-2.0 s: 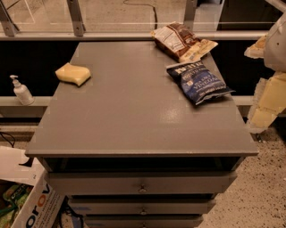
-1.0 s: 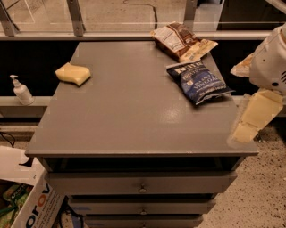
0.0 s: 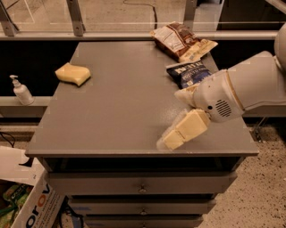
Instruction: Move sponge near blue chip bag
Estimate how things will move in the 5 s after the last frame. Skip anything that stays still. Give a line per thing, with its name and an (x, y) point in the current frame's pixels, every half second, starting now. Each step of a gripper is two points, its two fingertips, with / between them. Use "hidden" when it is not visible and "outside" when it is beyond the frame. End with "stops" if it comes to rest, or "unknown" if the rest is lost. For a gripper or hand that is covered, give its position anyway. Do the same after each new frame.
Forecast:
robot gripper: (160, 146)/(176, 94) (133, 141)/(152, 93) (130, 139)/(150, 92) (125, 136)/(147, 91) (106, 121)/(131, 79) (88, 107)/(116, 68) (73, 102)/(104, 62) (71, 106)/(103, 64) (63, 107)/(96, 65) (54, 104)/(90, 63) (44, 96)/(84, 59)

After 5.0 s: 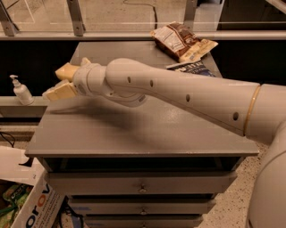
yellow sponge: (73, 74) (73, 74) (73, 74) (74, 75) (76, 75) (78, 75) (80, 73) (80, 80) stops
robot gripper: (44, 96)/(84, 59) (45, 90)/(84, 59) (51, 82)/(86, 58) (63, 76)/(80, 64) (72, 77)/(82, 68) (76, 75)/(83, 68) (78, 73)/(83, 68) (72, 66)/(75, 63) (61, 64)/(65, 60) (64, 75)/(78, 59) (67, 86)/(90, 58)

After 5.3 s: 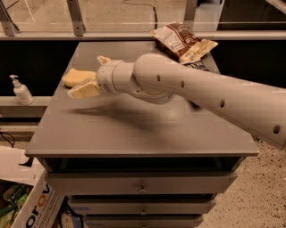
yellow sponge: (80, 79) (80, 79) (80, 79) (80, 79) (77, 79) (79, 79) (83, 74) (95, 71) (106, 69) (124, 73) (141, 77)
robot gripper: (69, 94)/(98, 58) (69, 97)/(104, 58) (68, 99)/(106, 60) (66, 94)/(101, 63) (71, 85)/(90, 69) (77, 83)/(91, 71) (82, 80)/(94, 69) (94, 77)/(106, 67) (105, 74)/(118, 64) (122, 78)/(135, 69) (139, 83)/(151, 74)

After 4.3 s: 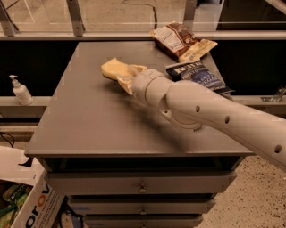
yellow sponge: (119, 71) (136, 76) (150, 77) (160, 77) (163, 77) (164, 80) (164, 86) stops
robot gripper: (117, 77)/(129, 67) (133, 81)/(146, 72) (147, 82)/(159, 75) (156, 81)/(168, 76) (160, 81)/(171, 75) (158, 83)/(178, 73) (146, 92)/(192, 69) (136, 97)/(190, 67) (122, 100)/(171, 64) (106, 107)/(150, 66) (90, 115)/(128, 69)

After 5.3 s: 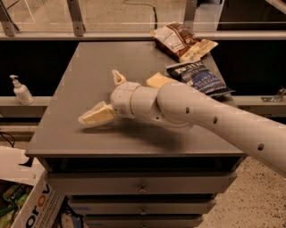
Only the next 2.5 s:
robot gripper: (80, 120)/(114, 71) (79, 121)/(113, 70) (80, 120)/(114, 67) (83, 123)/(118, 68) (91, 136)/(125, 79) (98, 146)/(130, 90)

